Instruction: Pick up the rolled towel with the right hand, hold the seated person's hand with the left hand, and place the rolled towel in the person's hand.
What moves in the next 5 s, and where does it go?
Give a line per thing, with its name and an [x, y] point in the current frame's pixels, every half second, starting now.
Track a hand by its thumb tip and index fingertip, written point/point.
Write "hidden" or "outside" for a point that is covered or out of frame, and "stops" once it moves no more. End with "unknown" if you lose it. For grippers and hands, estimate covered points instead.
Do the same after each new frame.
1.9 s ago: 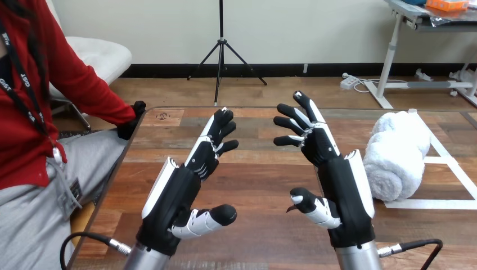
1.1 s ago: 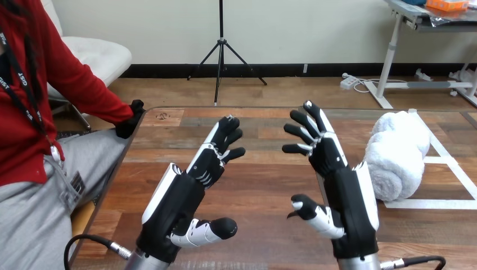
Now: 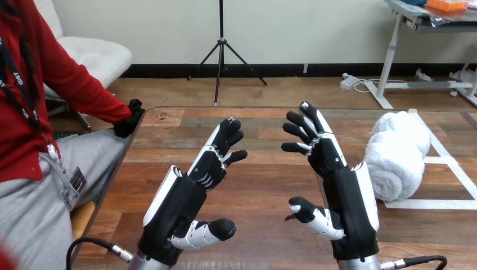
left robot hand: [234, 228]/[233, 118] [238, 228]/[235, 116] [239, 227]/[236, 116] [236, 225]/[233, 115] [235, 225]/[231, 114] [235, 227]/[230, 114] [232, 223]/[227, 112] [227, 223]/[222, 111] [224, 223]/[218, 111] [224, 226]/[216, 113] [224, 230]/[214, 117]
right robot hand: [288, 204]/[303, 104] [289, 202]/[303, 104] [294, 196]/[303, 98] [306, 178]/[332, 85] [325, 152]/[365, 67] [352, 116]/[405, 39] [370, 79]/[438, 13] [377, 65]/[450, 11] [379, 57]/[452, 15] [374, 59]/[438, 31] [368, 63]/[423, 50]
human hand, bare with ring on the right: outside [92, 174]/[99, 181] [176, 152]/[181, 161] [180, 168]/[183, 175] [182, 173]/[184, 181] [183, 173]/[184, 180] stops

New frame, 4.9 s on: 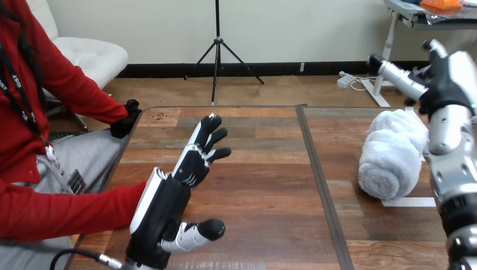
left robot hand: [224, 228]/[214, 115] [224, 238]/[212, 126] [222, 243]/[212, 134] [221, 243]/[212, 130] [220, 244]/[214, 124] [217, 246]/[214, 120] [212, 250]/[210, 123] [210, 253]/[208, 122] [209, 251]/[207, 122] [205, 251]/[207, 122] [201, 251]/[206, 122]
right robot hand: [370, 60]/[427, 44] [360, 78]/[406, 76] [354, 100]/[395, 110] [357, 107]/[401, 119] [362, 107]/[408, 111] [367, 108]/[414, 106] [366, 116]/[414, 115] [363, 119]/[410, 120] [356, 128]/[402, 127] [354, 129]/[399, 128] [351, 129]/[397, 130]

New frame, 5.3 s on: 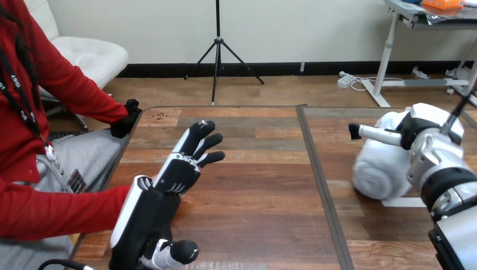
white rolled towel: [388, 154] [380, 156] [372, 158] [365, 159] [362, 161] [360, 162] [359, 162] [355, 163] [352, 163] [355, 164] [359, 166]
left robot hand: [198, 251]/[206, 122] [195, 252]/[201, 120] [191, 252]/[196, 119] [187, 253]/[192, 117] [185, 252]/[187, 113] [183, 249]/[184, 111] [184, 248]/[185, 112] stops
right robot hand: [350, 130]/[395, 131] [349, 137]/[387, 132] [348, 144]/[379, 133] [347, 150]/[370, 135] [344, 151]/[364, 139] [344, 151]/[365, 141] [342, 149]/[363, 139] [336, 143]/[358, 133] [329, 136]/[353, 127] [324, 123]/[349, 113] [322, 109]/[347, 99]

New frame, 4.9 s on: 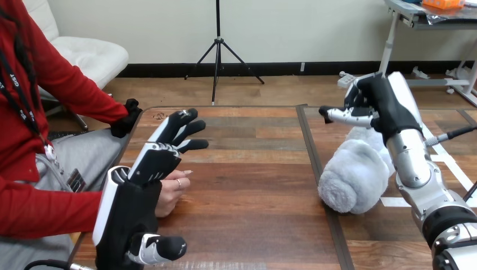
left robot hand: [186, 247]/[187, 111] [188, 249]/[188, 111] [189, 248]/[188, 111] [189, 248]/[189, 111] [189, 247]/[190, 111] [190, 247]/[191, 111] [192, 250]/[193, 112] [194, 253]/[196, 114] [195, 256]/[197, 117] [195, 260]/[199, 122] [196, 262]/[199, 120]
right robot hand: [320, 111]/[346, 101] [326, 102]/[351, 91] [332, 105]/[352, 88] [338, 110]/[353, 86] [345, 119]/[355, 85] [354, 138]/[359, 91] [360, 156]/[359, 102] [364, 167]/[358, 109] [366, 172]/[352, 110] [366, 172]/[344, 107] [371, 180]/[336, 113]

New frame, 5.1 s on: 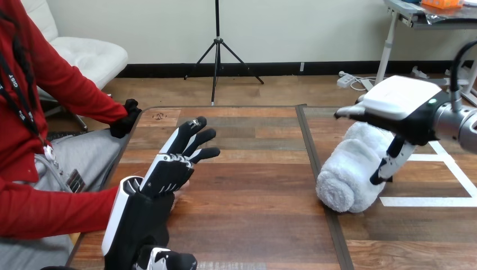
white rolled towel: [359, 166] [359, 166] [359, 166] [359, 165] [360, 165] [360, 164] [355, 165] [355, 167] [354, 174] [353, 181] [349, 188]
left robot hand: [196, 263]/[199, 119] [201, 268]/[200, 125] [200, 269]/[202, 129] [196, 269]/[199, 128] [191, 269]/[192, 127] [184, 269]/[183, 128] [178, 269]/[180, 129] [172, 269]/[173, 128] [172, 269]/[172, 131] [171, 269]/[171, 134] [171, 269]/[171, 136]
right robot hand: [371, 180]/[335, 114] [378, 195]/[327, 136] [385, 201]/[329, 146] [390, 204]/[333, 151] [389, 207]/[333, 152] [383, 208]/[328, 151] [362, 219]/[318, 151] [357, 216]/[316, 152] [351, 212]/[318, 157] [342, 212]/[319, 160] [325, 214]/[317, 159]

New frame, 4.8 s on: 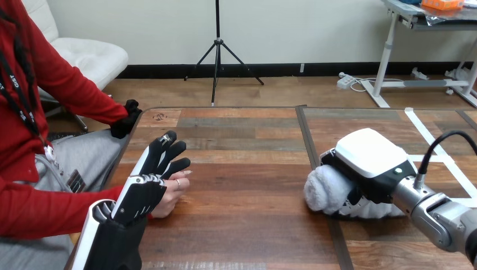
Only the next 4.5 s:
white rolled towel: [353, 186] [343, 192] [325, 185] [308, 178] [304, 159] [300, 155] stops
left robot hand: [169, 269]/[168, 136] [176, 269]/[176, 138] [183, 269]/[182, 141] [189, 269]/[189, 143] [198, 269]/[201, 146] [209, 269]/[206, 143] [219, 260]/[188, 134] [212, 253]/[179, 126] [199, 247]/[167, 123] [180, 240]/[148, 123]
right robot hand: [332, 214]/[320, 160] [311, 213]/[312, 157] [290, 200]/[301, 144] [269, 186]/[291, 131] [267, 166]/[291, 112] [264, 163]/[287, 106] [266, 158]/[290, 102] stops

